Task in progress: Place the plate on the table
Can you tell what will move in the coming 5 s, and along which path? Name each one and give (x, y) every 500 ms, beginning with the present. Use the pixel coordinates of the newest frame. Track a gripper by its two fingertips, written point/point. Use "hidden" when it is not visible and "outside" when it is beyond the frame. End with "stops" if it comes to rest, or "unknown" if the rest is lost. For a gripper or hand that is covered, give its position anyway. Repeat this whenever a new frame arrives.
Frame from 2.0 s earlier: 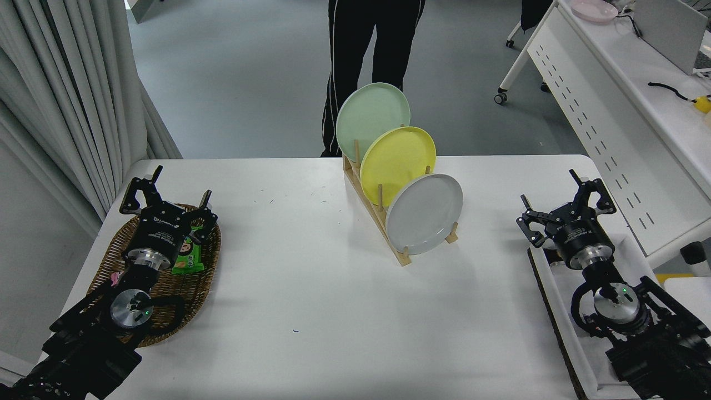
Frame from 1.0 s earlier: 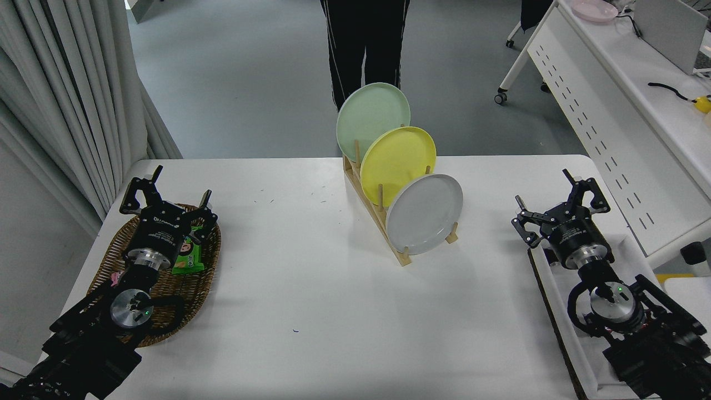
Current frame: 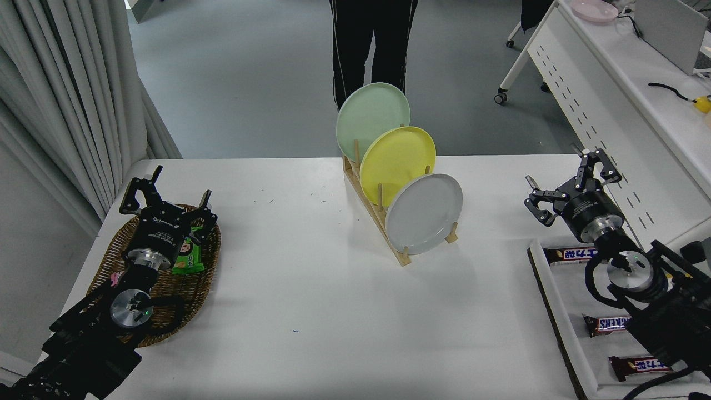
robot's right gripper: (578, 147)/(536, 176) (565, 141)/(534, 179) (560, 124)/(541, 169) (547, 129)/(540, 178) (506, 128)/(509, 175) (455, 143)/(462, 188) (428, 148)/(433, 189) (421, 154)/(424, 186) (419, 164)/(421, 183) (424, 163)/(426, 179) (426, 164)/(427, 177)

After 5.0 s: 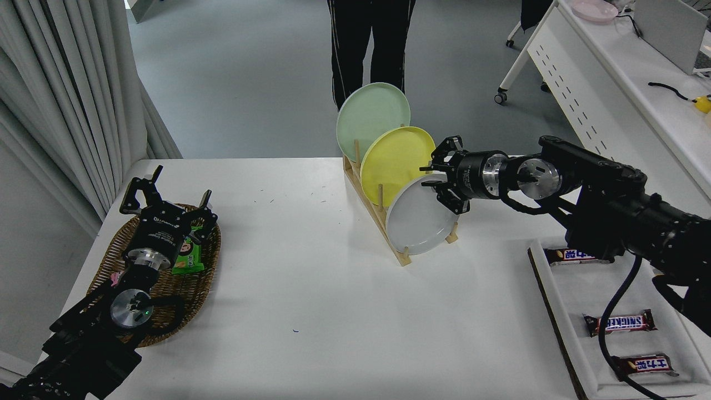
grey plate: (424, 214) (424, 214) (424, 214) (422, 216) (423, 214) (422, 197) (418, 176) (410, 167) (385, 223) (377, 289) (370, 317)
robot's right gripper: (426, 164)/(427, 177) (426, 166)/(427, 176) (425, 169)/(425, 174) (426, 171)/(426, 171) (426, 169)/(426, 169) (425, 153)/(425, 153) (428, 127)/(428, 127) (427, 112)/(427, 112) (406, 170)/(406, 170) (406, 249)/(406, 249) (406, 280)/(406, 280)

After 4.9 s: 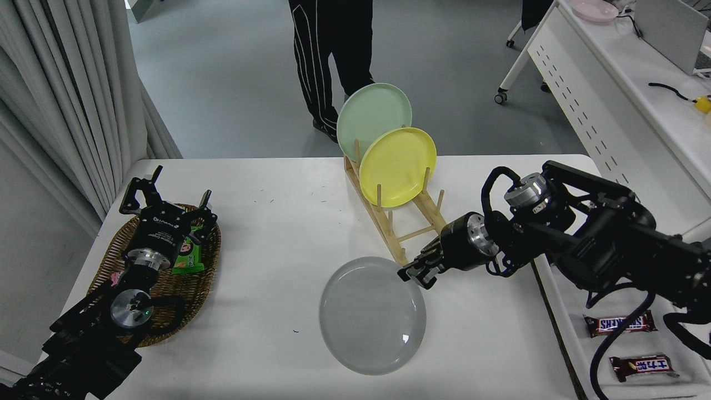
grey plate: (372, 316) (361, 324) (345, 335) (342, 342) stops
robot's right gripper: (407, 277)/(407, 277) (397, 295)/(397, 295) (383, 309)/(383, 309) (381, 316)/(381, 316) (384, 320)/(384, 320) (392, 316)/(380, 325) (401, 304)/(373, 324) (400, 256)/(377, 283) (408, 183)/(388, 218) (489, 87)/(452, 122) (560, 61)/(516, 99)

